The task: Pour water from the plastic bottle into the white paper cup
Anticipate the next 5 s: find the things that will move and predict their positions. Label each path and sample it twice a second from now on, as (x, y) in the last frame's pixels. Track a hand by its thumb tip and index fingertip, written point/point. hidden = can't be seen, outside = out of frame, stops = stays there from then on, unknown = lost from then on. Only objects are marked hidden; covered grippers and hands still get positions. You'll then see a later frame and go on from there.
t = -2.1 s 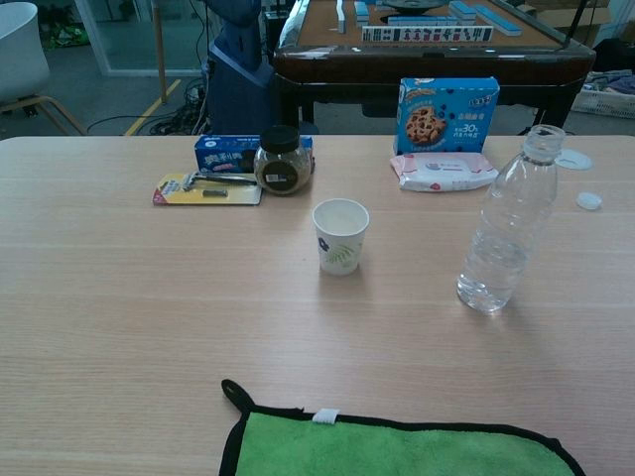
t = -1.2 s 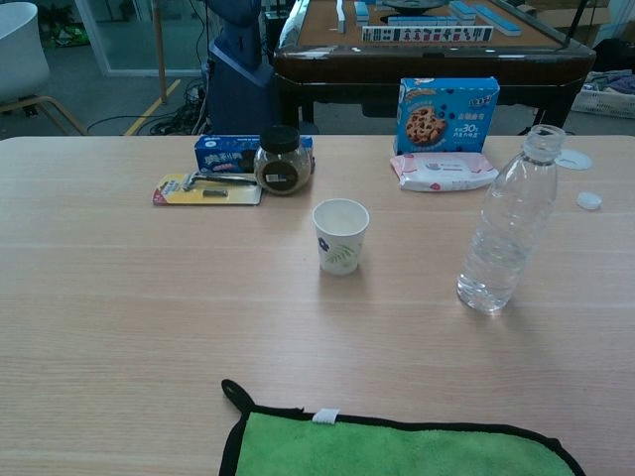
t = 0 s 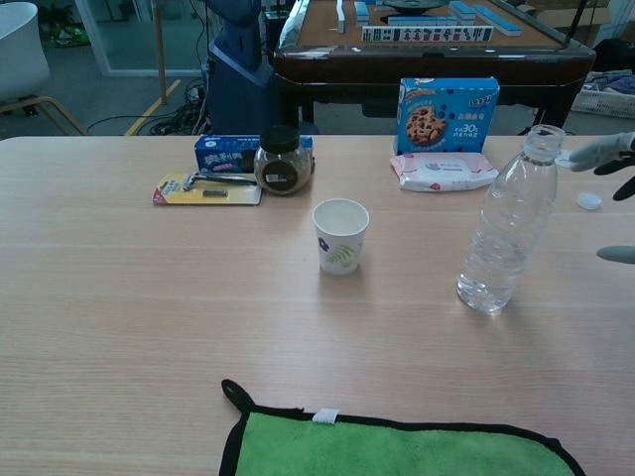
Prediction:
clear plastic bottle: (510, 224) (510, 224) (505, 225) (493, 230) (486, 235) (483, 238) (488, 236) (500, 219) (509, 190) (492, 167) (473, 156)
five-fingered robot hand: (598, 253)/(570, 159) (543, 253)/(517, 166) (507, 269)/(480, 182) (490, 277)/(462, 191) (484, 289)/(453, 207) (477, 295)/(448, 225) (477, 293)/(454, 231) (484, 276)/(467, 214) (493, 248)/(476, 183) (488, 221)/(467, 162) (479, 205)/(456, 157)

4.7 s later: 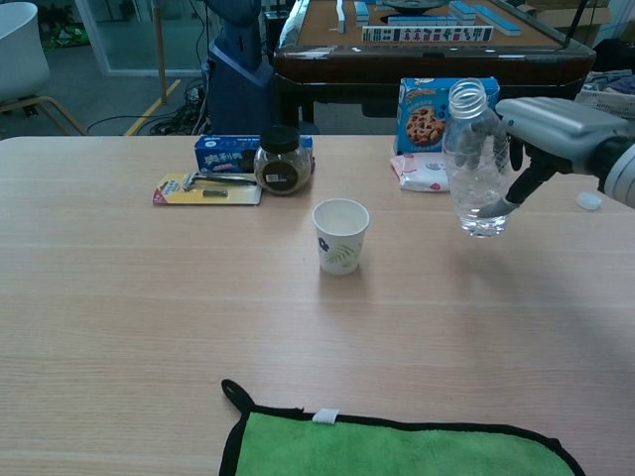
clear plastic bottle: (476, 161) (470, 153) (463, 151) (453, 160) (446, 164) (442, 168) (435, 171) (432, 168) (430, 164) stops
five-fingered robot hand: (479, 213)/(458, 161) (479, 200)/(455, 155) (477, 192)/(450, 155) (471, 194)/(443, 162) (470, 194)/(437, 168) (469, 194)/(434, 173) (466, 194)/(429, 177) (465, 186)/(426, 174) (465, 178)/(425, 169) stops

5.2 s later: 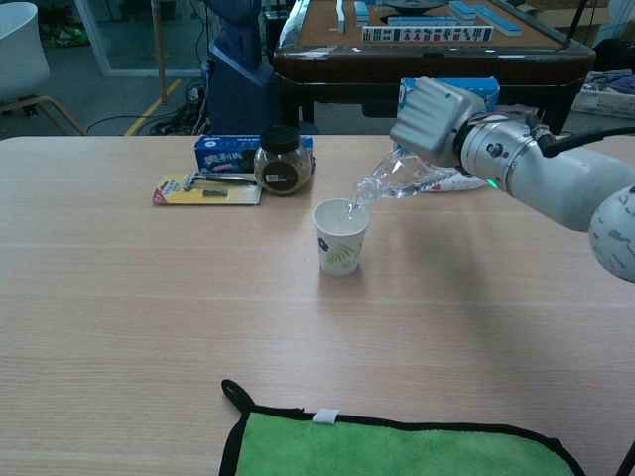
clear plastic bottle: (426, 165) (426, 164) (425, 177) (439, 178) (452, 182) (481, 178) (502, 185) (508, 195) stops
five-fingered robot hand: (461, 176)/(422, 172) (462, 176)/(422, 171) (460, 198)/(419, 182) (459, 207)/(430, 169) (467, 225)/(443, 179) (480, 229)/(463, 179) (493, 236)/(483, 185) (500, 246)/(491, 190) (525, 243)/(503, 180) (577, 235)/(543, 161) outside

